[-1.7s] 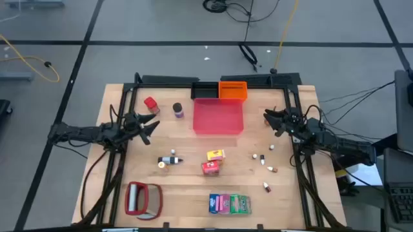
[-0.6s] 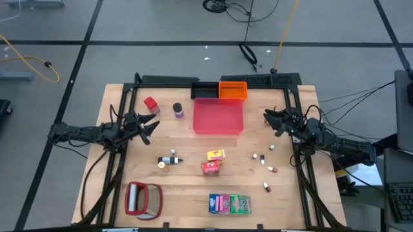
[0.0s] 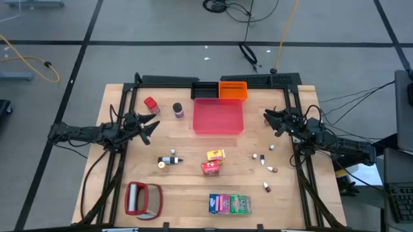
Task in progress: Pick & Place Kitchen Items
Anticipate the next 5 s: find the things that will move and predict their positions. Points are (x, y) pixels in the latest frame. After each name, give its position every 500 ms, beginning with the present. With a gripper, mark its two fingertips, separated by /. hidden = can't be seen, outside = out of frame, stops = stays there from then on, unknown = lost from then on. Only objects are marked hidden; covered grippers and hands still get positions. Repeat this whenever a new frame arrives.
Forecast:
robot's left gripper: (157, 115)/(160, 122) (156, 114)/(160, 121) (155, 111)/(159, 118) (152, 107)/(153, 112) (157, 98)/(161, 107) (175, 97)/(179, 107) (181, 100)/(186, 110) stops
robot's right gripper: (262, 117)/(263, 113) (262, 116)/(264, 112) (266, 112)/(266, 109) (270, 109)/(269, 106) (257, 111)/(258, 106) (254, 113)/(256, 106) (270, 116)/(276, 114) (276, 114)/(283, 112) (275, 111)/(284, 108) (271, 119)/(280, 117) (267, 117)/(273, 116)

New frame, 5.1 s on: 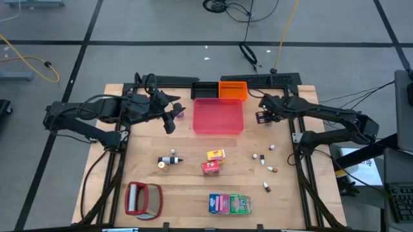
orange bottle with black nozzle: (270, 118) (267, 116) (261, 96) (251, 93) (241, 90) stops
robot's right gripper: (268, 117)/(273, 116) (267, 114)/(267, 114) (259, 92)/(259, 92) (246, 84)/(246, 84) (243, 85)/(243, 85) (241, 84)/(241, 84) (239, 86)/(241, 85) (244, 91)/(249, 88) (256, 113)/(259, 109) (268, 139)/(272, 135) (274, 148)/(279, 144)

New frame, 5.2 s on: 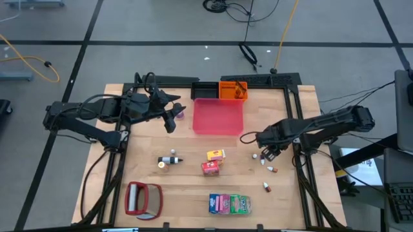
tiny dark bottle with white cap: hidden hidden hidden hidden hidden hidden (233, 119) (225, 118) (223, 117) stops
robot's left gripper: (182, 97)/(186, 106) (182, 97)/(186, 106) (182, 97)/(186, 106) (182, 97)/(186, 106) (182, 97)/(186, 106) (186, 99)/(191, 108) (212, 111)/(214, 121) (219, 116)/(221, 126) (220, 113)/(222, 122) (219, 113)/(222, 122) (220, 117)/(221, 120)
robot's right gripper: (278, 149)/(282, 145) (274, 145)/(278, 142) (272, 147)/(276, 144) (271, 147)/(273, 146) (268, 147)/(269, 145) (251, 127)/(253, 126) (233, 122)/(234, 121) (225, 119)/(226, 118) (223, 119)/(224, 117) stops

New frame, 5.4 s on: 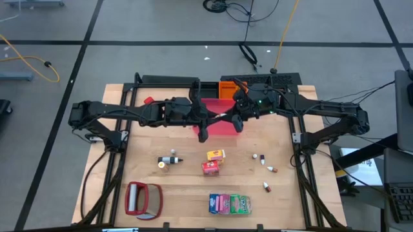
tiny dark bottle with white cap: (219, 116) (210, 96) (205, 86) (203, 87) (203, 89) (203, 90) hidden (203, 91) stops
robot's left gripper: (220, 116)/(220, 118) (211, 96)/(212, 98) (200, 81)/(202, 83) (201, 90)/(202, 91) (200, 91)/(201, 92) (199, 89)/(203, 92) (199, 88)/(205, 91) (204, 83)/(208, 88) (204, 95)/(205, 103) (204, 110)/(204, 119) (204, 109)/(204, 118)
robot's right gripper: (220, 119)/(221, 117) (222, 121)/(224, 118) (223, 121)/(224, 118) (221, 119)/(222, 116) (221, 119)/(222, 116) (221, 118)/(222, 115) (221, 117)/(223, 115) (223, 118)/(224, 115) (223, 119)/(224, 116) (229, 136)/(229, 132) (253, 154)/(253, 150)

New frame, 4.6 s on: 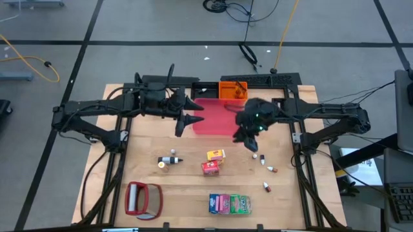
tiny dark bottle with white cap: (254, 157) hidden hidden hidden hidden hidden hidden hidden hidden (234, 131) (221, 124)
robot's right gripper: (234, 142)/(234, 138) (254, 154)/(254, 150) (257, 158)/(258, 154) (256, 157)/(257, 154) (254, 158)/(255, 155) (253, 158)/(254, 155) (253, 158)/(255, 155) (254, 158)/(254, 156) (254, 157)/(254, 156) (243, 142)/(243, 141) (223, 120)/(223, 119)

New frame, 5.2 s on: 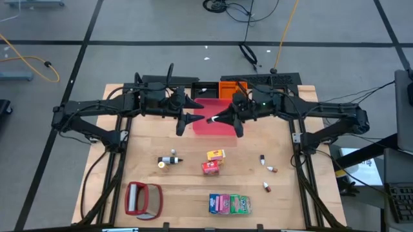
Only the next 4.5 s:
tiny dark bottle with white cap: (212, 119) (208, 114) (206, 113) (203, 112) (203, 111) (203, 110) (201, 101) (196, 82) (202, 86) (203, 87)
robot's left gripper: (204, 107)/(204, 117) (204, 107)/(205, 116) (204, 107)/(205, 117) (204, 107)/(205, 117) (204, 107)/(205, 117) (204, 111)/(204, 114) (204, 108)/(204, 110) (196, 85)/(198, 86) (201, 87)/(203, 88) (203, 91)/(205, 92)
robot's right gripper: (215, 119)/(215, 118) (211, 112)/(211, 111) (206, 113)/(207, 112) (206, 111)/(206, 110) (206, 111)/(206, 109) (206, 111)/(206, 109) (206, 111)/(206, 108) (211, 112)/(211, 108) (211, 114)/(211, 111) (211, 115)/(211, 111)

